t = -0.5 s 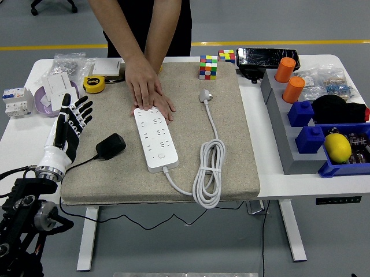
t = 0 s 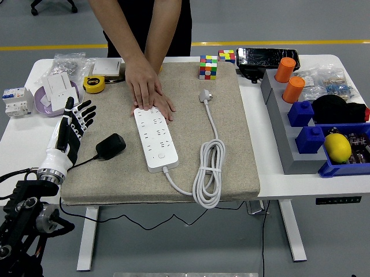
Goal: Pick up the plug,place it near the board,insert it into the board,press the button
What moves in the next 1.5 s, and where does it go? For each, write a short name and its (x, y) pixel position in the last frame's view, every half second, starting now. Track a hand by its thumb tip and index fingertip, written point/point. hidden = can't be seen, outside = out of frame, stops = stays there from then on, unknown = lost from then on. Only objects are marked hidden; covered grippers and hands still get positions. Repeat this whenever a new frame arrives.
human hand on the left: (161, 94)/(151, 107) (150, 59)/(145, 72) (120, 17)/(120, 22) outside
human hand on the right: (131, 115)/(168, 123) (130, 113)/(169, 122) (141, 92)/(176, 102) (185, 32)/(190, 32)

